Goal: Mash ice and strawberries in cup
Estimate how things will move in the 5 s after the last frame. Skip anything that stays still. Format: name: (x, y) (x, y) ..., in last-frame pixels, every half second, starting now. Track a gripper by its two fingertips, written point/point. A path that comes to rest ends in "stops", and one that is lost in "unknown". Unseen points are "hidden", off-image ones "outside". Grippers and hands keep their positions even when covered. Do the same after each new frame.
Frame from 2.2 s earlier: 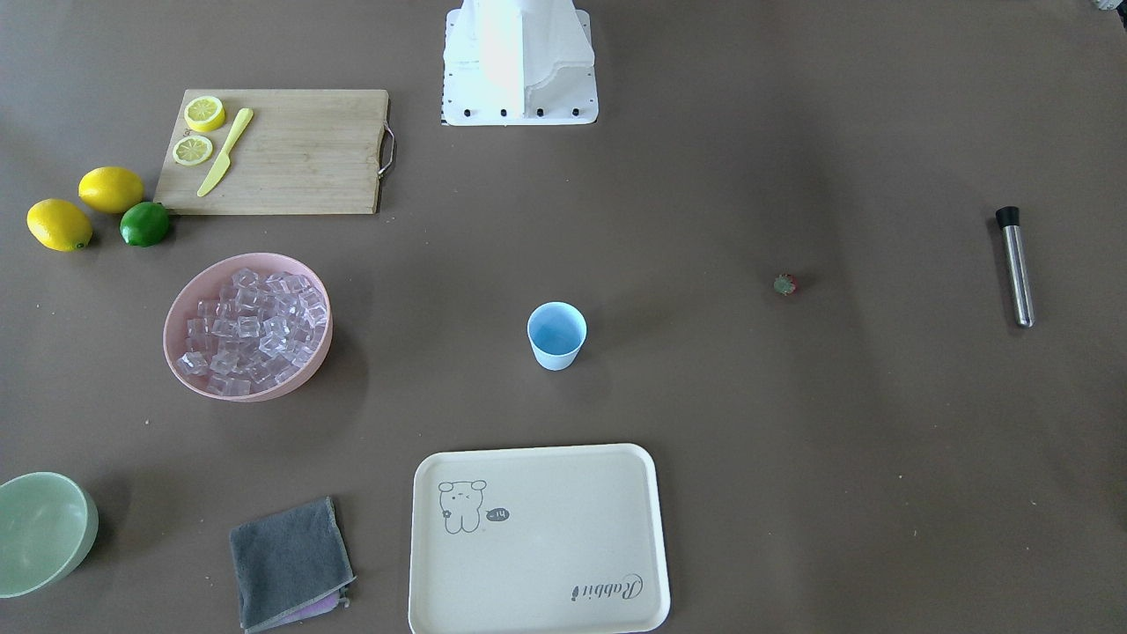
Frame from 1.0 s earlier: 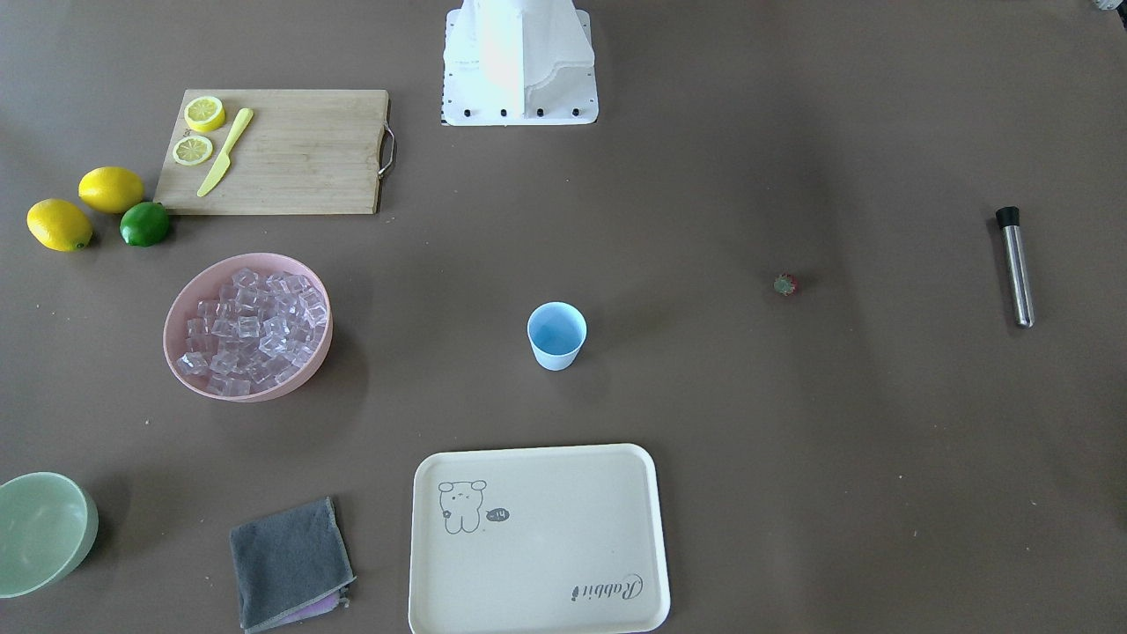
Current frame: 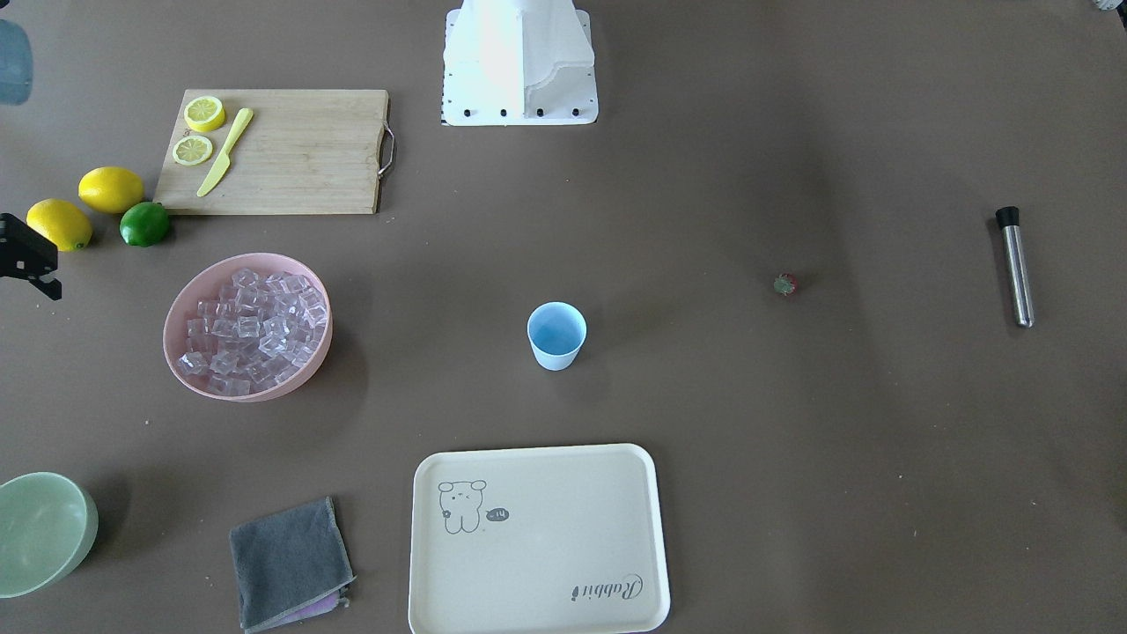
clear ice cube: (271, 345) (271, 345) (271, 345) (271, 345) (271, 345) (271, 348) (276, 343) (281, 337) (291, 341) (301, 345) (328, 346)
robot's right gripper: (54, 293)/outside (182, 304)/(102, 330) (252, 314)/(182, 331) (267, 327)/(216, 339) (284, 342)/(233, 355) (287, 349)/(240, 362) (305, 339)/(259, 351) (300, 334)/(259, 344) (293, 333)/(261, 341) (288, 338)/(268, 343) (346, 347)/(324, 352)

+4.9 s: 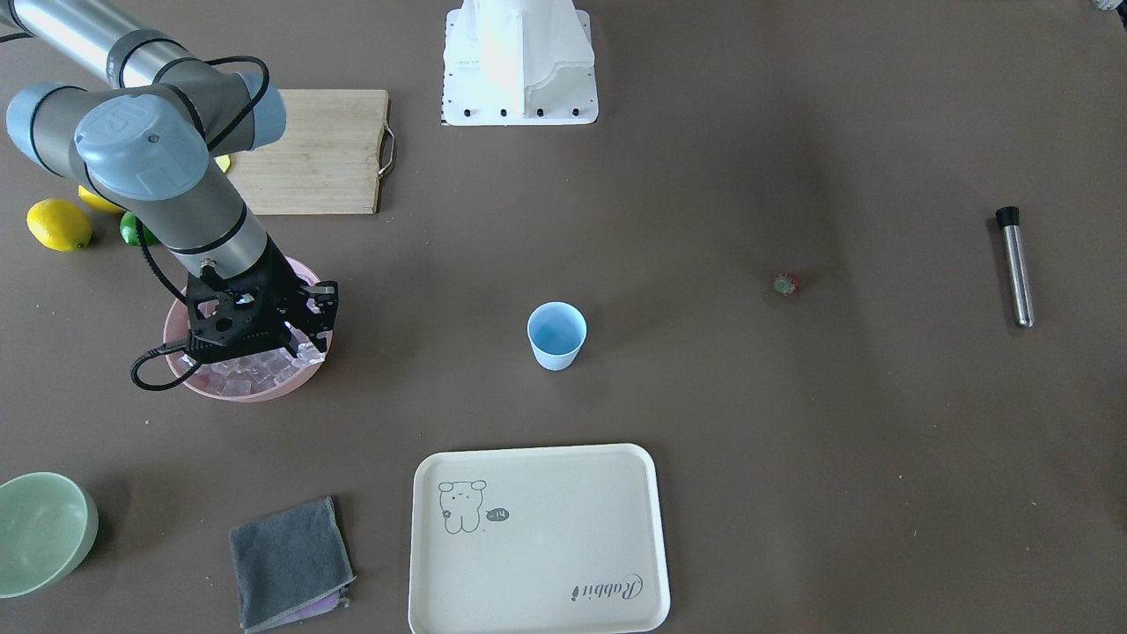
clear ice cube: (308, 349) (397, 337) (486, 325) (550, 321) (552, 336) (553, 345) stops
robot's right gripper: (322, 348)/(300, 353) (457, 336)/(436, 338) (555, 317)/(534, 320) (565, 317)/(540, 321) (541, 299)/(475, 308) (412, 307)/(343, 314) (326, 319)/(253, 329) (315, 319)/(245, 330) (308, 321)/(251, 334) (300, 317)/(245, 331) (291, 321)/(253, 331)

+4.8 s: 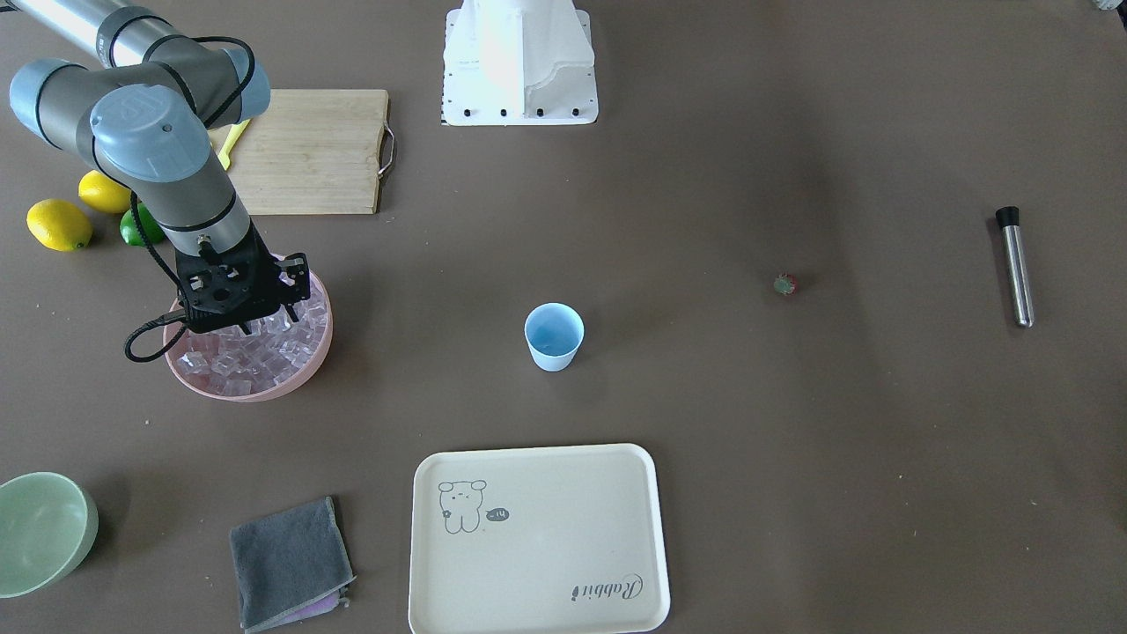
clear ice cube: (248, 326) hidden hidden hidden hidden (248, 331) (248, 330) (247, 329) (247, 328) (247, 328) (271, 326)
robot's right gripper: (298, 317)/(248, 330) (289, 325)/(253, 334) (287, 329)/(261, 335) (276, 329)/(274, 330) (272, 332)/(267, 333) (276, 332)/(235, 342) (268, 327)/(232, 337) (268, 323)/(232, 334) (264, 324)/(234, 333) stops

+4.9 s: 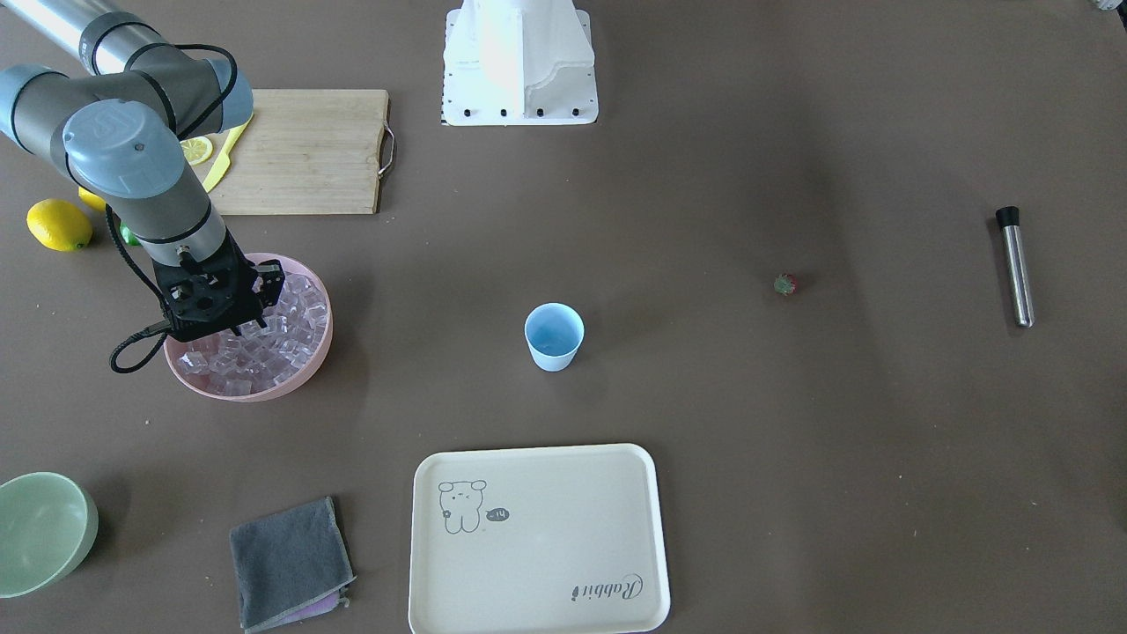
clear ice cube: (248, 328) (348, 321) (448, 315) (524, 308) (541, 300) (542, 307) (542, 316) (545, 327) (548, 337) stops
robot's right gripper: (262, 324)/(241, 331) (288, 335)/(266, 342) (436, 324)/(415, 328) (545, 307)/(525, 309) (555, 302)/(535, 305) (554, 306)/(535, 308) (554, 317)/(534, 320) (564, 320)/(531, 324) (552, 317)/(485, 325) (403, 324)/(332, 338) (307, 331)/(234, 349)

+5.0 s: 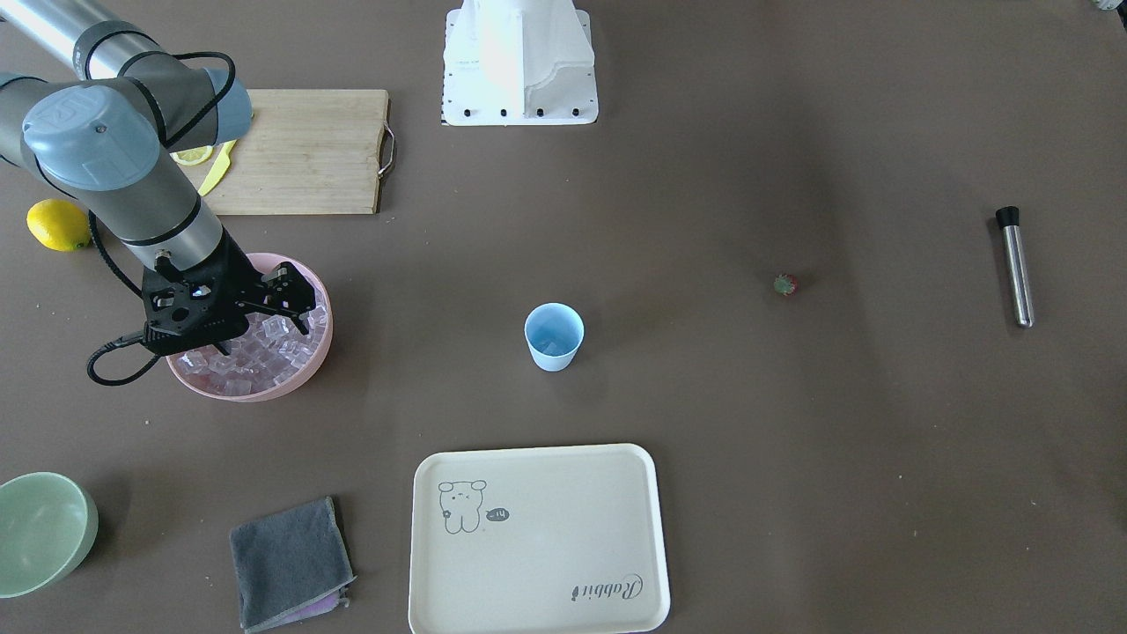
clear ice cube: (273, 328) (273, 328) (273, 328) (275, 329) (278, 331) (284, 337) (387, 328) (508, 316) (552, 321) (559, 335) (560, 338)
robot's right gripper: (305, 331)/(233, 350) (286, 333)/(223, 349) (290, 326)/(246, 338) (297, 323)/(257, 334) (293, 325)/(266, 333) (291, 333)/(272, 338) (361, 331)/(341, 337) (519, 312)/(500, 315) (571, 326)/(553, 328) (576, 328)/(545, 332) (513, 321)/(441, 332)

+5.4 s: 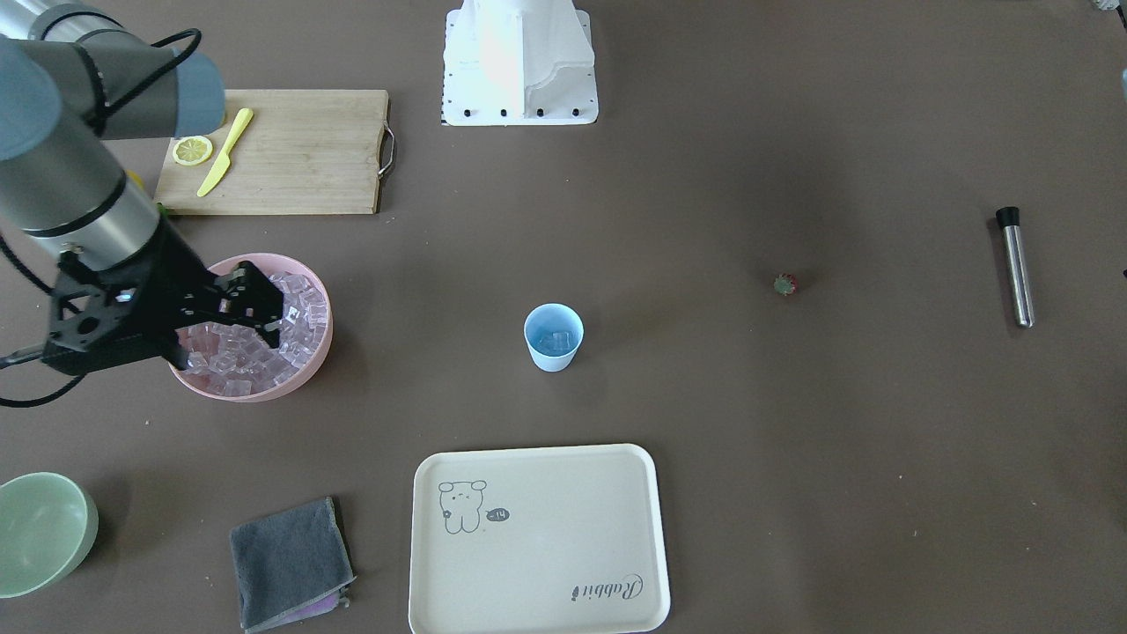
small strawberry: (785, 284) (785, 284) (785, 284) (785, 284) (785, 284) (785, 284) (785, 284) (785, 284) (753, 290) (706, 298) (681, 303)
robot's left gripper: outside (1107, 336)/(1037, 331) (1053, 347)/(985, 342) (982, 342)/(919, 337) (886, 339)/(824, 334) (840, 310)/(783, 305) (827, 288)/(772, 282) (805, 286)/(767, 281) (786, 288)/(765, 285) (735, 301)/(714, 297) (639, 314)/(614, 313)
robot's right gripper: (273, 343)/(189, 363) outside outside outside outside outside stops

